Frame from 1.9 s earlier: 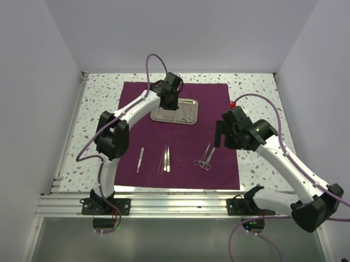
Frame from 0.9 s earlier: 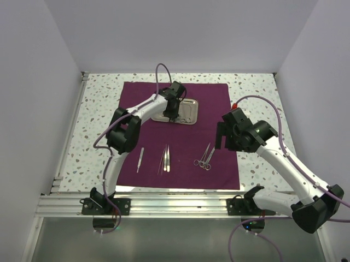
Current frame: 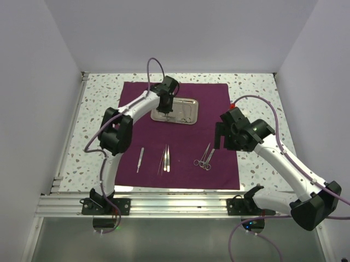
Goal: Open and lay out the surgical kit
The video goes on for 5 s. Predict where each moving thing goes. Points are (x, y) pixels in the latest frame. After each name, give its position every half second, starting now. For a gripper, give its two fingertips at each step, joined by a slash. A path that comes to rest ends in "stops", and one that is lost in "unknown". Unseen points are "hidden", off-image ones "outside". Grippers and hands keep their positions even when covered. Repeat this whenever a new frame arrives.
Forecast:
slim scalpel handle: (166, 116) (142, 123) (137, 149) (143, 160) stops
robot's left gripper: (166, 112)/(166, 112) (144, 124)/(144, 124) (137, 153)/(137, 153) (133, 157)/(142, 157) (160, 118)/(168, 118) (172, 114)/(179, 115) (175, 118)/(180, 119) (174, 118)/(178, 118) (175, 118)/(176, 118) (175, 114)/(176, 115) (158, 129)/(159, 129)

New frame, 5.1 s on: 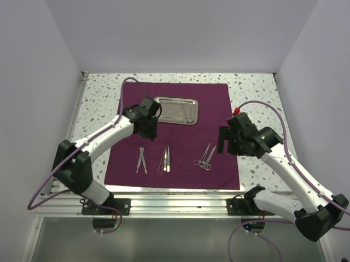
ring-handled steel scissors: (185, 114) (185, 114) (185, 114) (185, 114) (185, 114) (186, 114) (188, 112) (189, 112) (188, 111) (188, 109) (196, 116)
robot's left gripper: (153, 138)/(154, 138) (142, 155)/(143, 155) (131, 160)/(143, 160) (144, 137)/(155, 137) (147, 136)/(156, 137) (143, 141)/(152, 142) (142, 140)/(150, 140) (141, 138)/(148, 139) (139, 138)/(146, 138) (140, 137)/(147, 137) (141, 134)/(147, 135)
robot's right gripper: (220, 150)/(240, 152) (217, 152)/(237, 153) (217, 153)/(237, 155) (205, 133)/(224, 134) (176, 104)/(191, 103) (177, 110)/(189, 109) (184, 102)/(192, 103) (190, 100)/(193, 101) (191, 100)/(191, 100) (189, 91)/(189, 91) (202, 103)/(202, 103)

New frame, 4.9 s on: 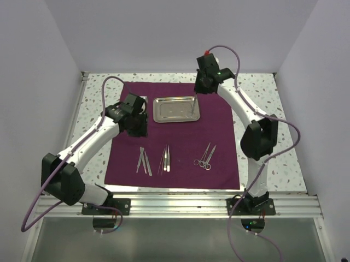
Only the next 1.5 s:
ring-handled steel scissors: (193, 107) (203, 144) (209, 166) (209, 166)
robot's left gripper: (141, 136)/(147, 136) (145, 127)/(151, 127) (135, 123)/(152, 124) (115, 128)/(136, 128)
robot's right gripper: (197, 92)/(197, 92) (211, 141)/(211, 141) (204, 137)/(223, 140) (216, 120)/(235, 123)

